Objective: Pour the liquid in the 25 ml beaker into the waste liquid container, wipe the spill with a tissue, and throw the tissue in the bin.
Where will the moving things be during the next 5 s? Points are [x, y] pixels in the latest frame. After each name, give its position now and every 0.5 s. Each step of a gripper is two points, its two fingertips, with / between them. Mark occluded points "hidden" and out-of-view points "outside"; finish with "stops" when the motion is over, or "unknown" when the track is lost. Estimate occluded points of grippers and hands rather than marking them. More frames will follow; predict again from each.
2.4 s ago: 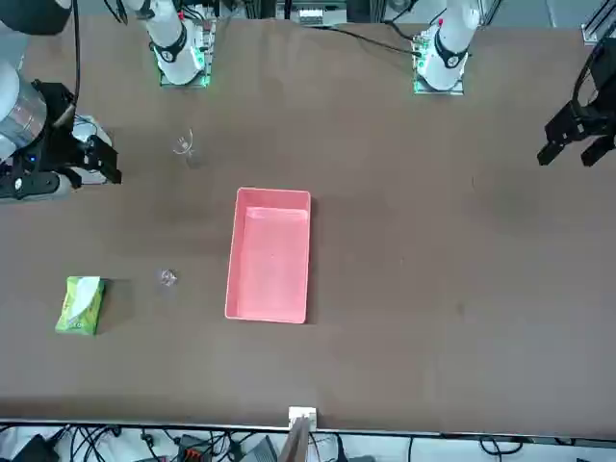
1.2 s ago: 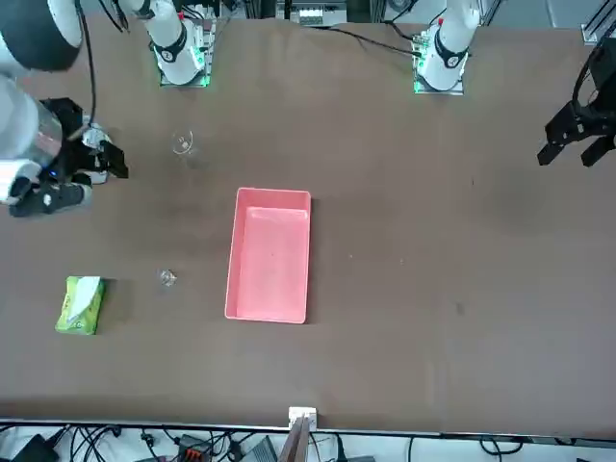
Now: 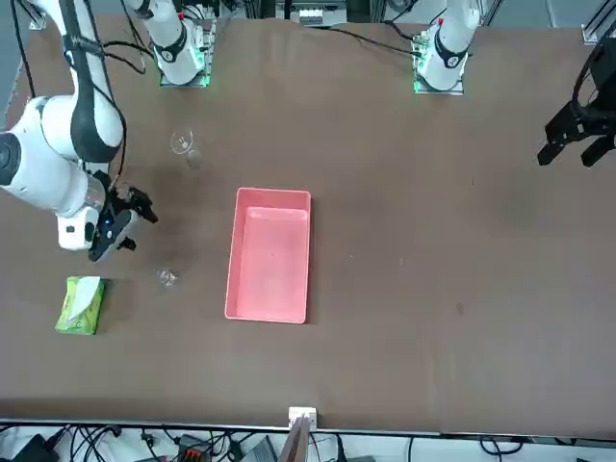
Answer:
left gripper: [156, 219]/[134, 246] [154, 219]/[138, 251] [154, 217]/[144, 252] [152, 219]/[147, 254] [152, 231]/[149, 266] [159, 236]/[156, 270] [159, 237]/[156, 272] [161, 242]/[159, 275] [162, 245]/[159, 278] [162, 248]/[161, 281] [165, 254]/[164, 286]

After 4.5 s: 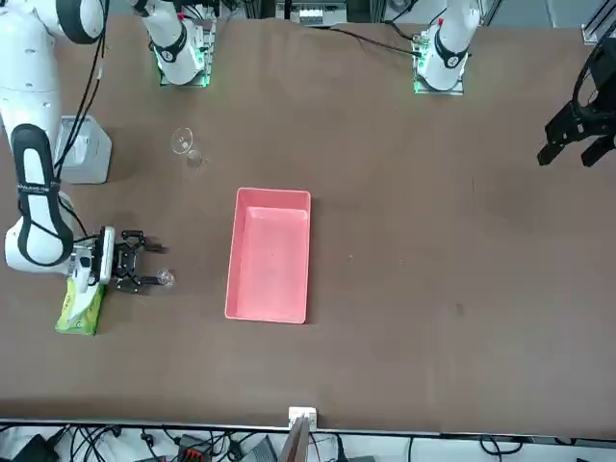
left gripper: [162, 248]/[161, 281] [165, 254]/[164, 286] [165, 255]/[164, 287] [166, 257]/[164, 289] [167, 260]/[164, 293] [167, 263]/[165, 295] [170, 263]/[167, 295] [172, 263]/[169, 295] [173, 264]/[171, 295] stops

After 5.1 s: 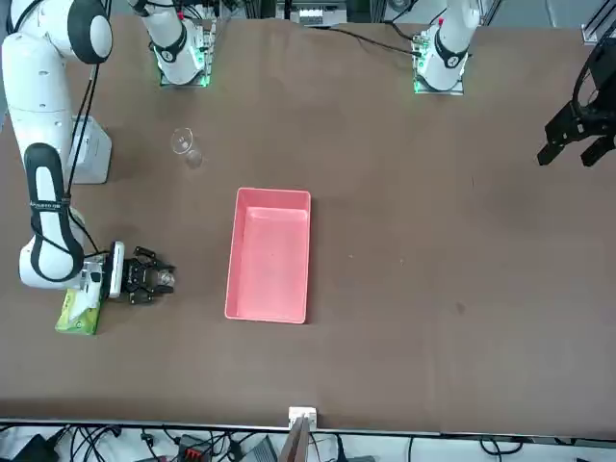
small clear glass beaker: [167, 278] [167, 279] [165, 283] [166, 284] [169, 282] [179, 279] [191, 276] [199, 274] hidden hidden hidden
left gripper: [175, 268]/[173, 290] [175, 269]/[173, 291] [171, 272]/[170, 294] [172, 272]/[171, 295] [177, 271]/[176, 295] [186, 268]/[185, 292] [197, 264]/[195, 289] [204, 261]/[202, 286] [202, 257]/[199, 280] [197, 253]/[193, 276] [195, 253]/[191, 276]

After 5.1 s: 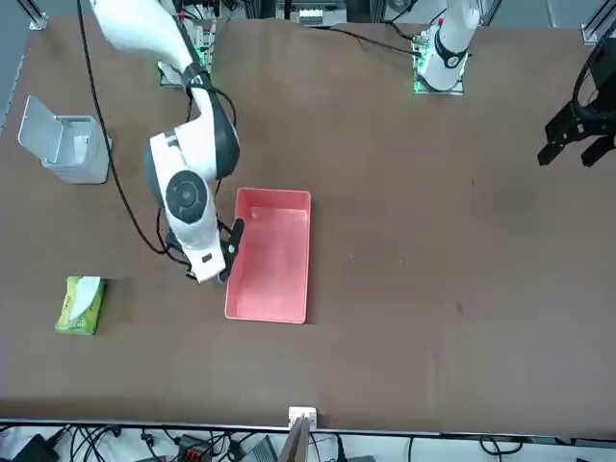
small clear glass beaker: hidden hidden [218, 260] [219, 261] [222, 258] [227, 256] [230, 256] [233, 256] [235, 256] stops
left gripper: [195, 253]/[191, 276] [206, 253]/[201, 275] [222, 256]/[218, 278] [223, 257]/[218, 279] [226, 255]/[223, 277] [231, 253]/[229, 275] [234, 251]/[231, 273] [236, 250]/[233, 272] [238, 249]/[234, 270] stops

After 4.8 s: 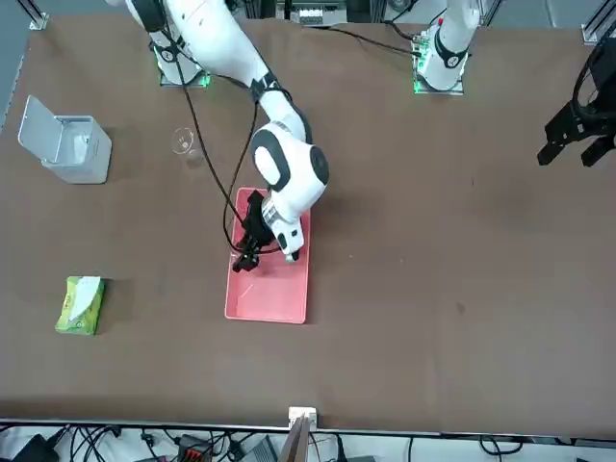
small clear glass beaker: [237, 255] [239, 254] [241, 253] hidden hidden hidden hidden [140, 269] [123, 268] [126, 269] [138, 274]
left gripper: [241, 248]/[236, 269] [243, 247]/[238, 268] [242, 246]/[237, 268] [237, 246]/[231, 268] [231, 246]/[225, 268] [203, 249]/[197, 271] [173, 253]/[165, 277] [153, 256]/[143, 282] [135, 254]/[125, 280] [137, 256]/[130, 281] [147, 263]/[143, 286]

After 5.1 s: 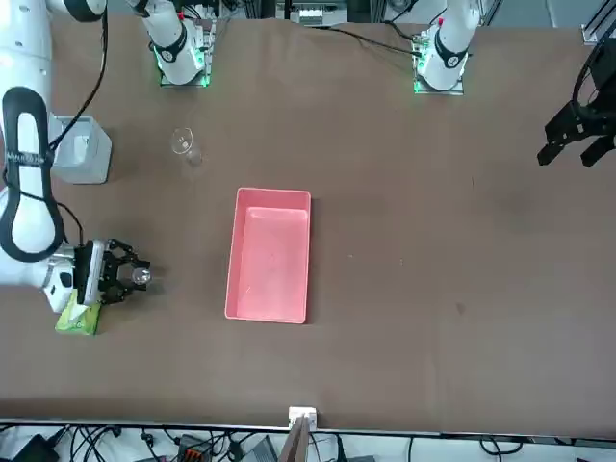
small clear glass beaker: [141, 275] [153, 279] [159, 280] stops
left gripper: [150, 265]/[146, 288] [161, 268]/[158, 290] [167, 269]/[165, 291] [168, 267]/[164, 295] [167, 265]/[161, 298] [149, 264]/[139, 300] [125, 266]/[109, 304] [108, 274]/[88, 306] [91, 281]/[66, 309] [94, 296]/[66, 312] [96, 308]/[65, 314]

